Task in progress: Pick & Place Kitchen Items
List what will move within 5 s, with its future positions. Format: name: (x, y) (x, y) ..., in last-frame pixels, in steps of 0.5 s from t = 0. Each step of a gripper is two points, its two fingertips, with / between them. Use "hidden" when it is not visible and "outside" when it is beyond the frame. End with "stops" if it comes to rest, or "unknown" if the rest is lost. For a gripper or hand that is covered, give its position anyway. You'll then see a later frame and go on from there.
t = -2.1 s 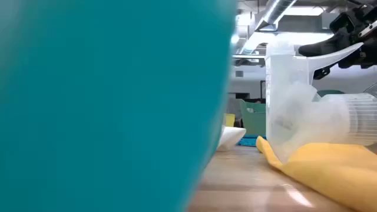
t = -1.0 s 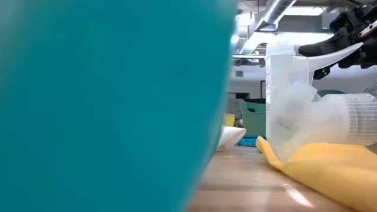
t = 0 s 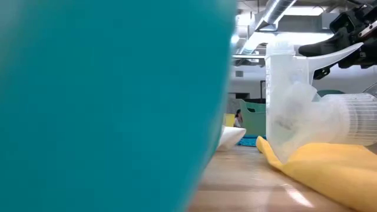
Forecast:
robot's left gripper: (102, 44)/(102, 44) (104, 24)/(103, 24) (100, 0)/outside outside outside (113, 19)/(106, 6) outside outside outside outside (140, 4)/(152, 2)
robot's right gripper: (298, 52)/(298, 52) (305, 5)/(305, 5) outside outside outside outside/(294, 19) outside/(302, 26) outside/(306, 16) outside/(301, 23) stops

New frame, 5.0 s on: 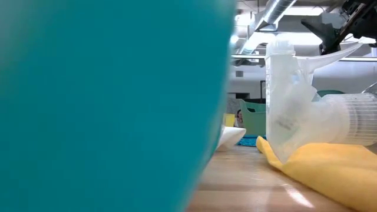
robot's left gripper: (140, 4)/(152, 2) (140, 19)/(153, 20) (131, 71)/(142, 75) (122, 96)/(132, 99) (113, 109)/(123, 111) (119, 114)/(129, 116) (117, 120)/(127, 122) (117, 122)/(126, 125) (117, 127)/(125, 130) (117, 127)/(125, 130) (116, 132)/(124, 135)

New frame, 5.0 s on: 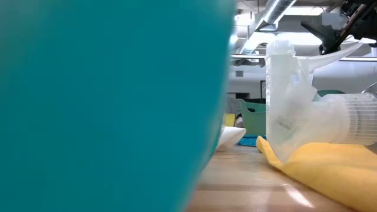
robot's left gripper: (116, 132)/(124, 135) (119, 132)/(122, 133) (122, 125)/(125, 126) (127, 90)/(130, 89) (127, 69)/(130, 67) (131, 59)/(133, 57) (125, 56)/(126, 54) (129, 63)/(129, 60) (133, 58)/(133, 55) (136, 56)/(135, 52) (139, 63)/(138, 60)

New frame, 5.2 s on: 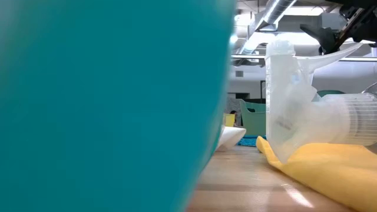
robot's left gripper: (139, 65)/(138, 62) (139, 71)/(138, 68) (139, 74)/(137, 66) (139, 68)/(137, 59) (134, 31)/(127, 14) (154, 18)/(151, 3) (150, 34)/(146, 17) (148, 42)/(139, 31) (147, 64)/(139, 57) (138, 67)/(132, 58) (134, 70)/(128, 63)

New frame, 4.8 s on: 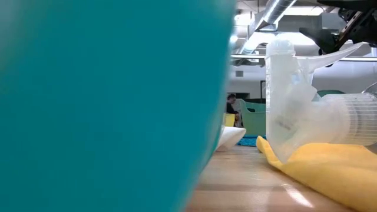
robot's left gripper: (136, 67)/(131, 59) (134, 75)/(128, 68) (135, 73)/(131, 68) (135, 71)/(132, 68) (138, 67)/(136, 65) (136, 53)/(133, 50) (145, 36)/(143, 31) (175, 42)/(174, 40) (189, 61)/(189, 59) (201, 74)/(201, 74) (187, 81)/(187, 79)

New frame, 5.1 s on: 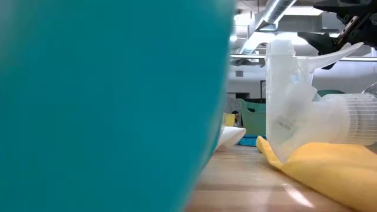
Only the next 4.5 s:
robot's left gripper: (186, 81)/(186, 79) (179, 84)/(180, 82) (177, 82)/(178, 81) (175, 76)/(176, 74) (162, 79)/(163, 78) (162, 83)/(164, 82) (166, 89)/(167, 88) stops

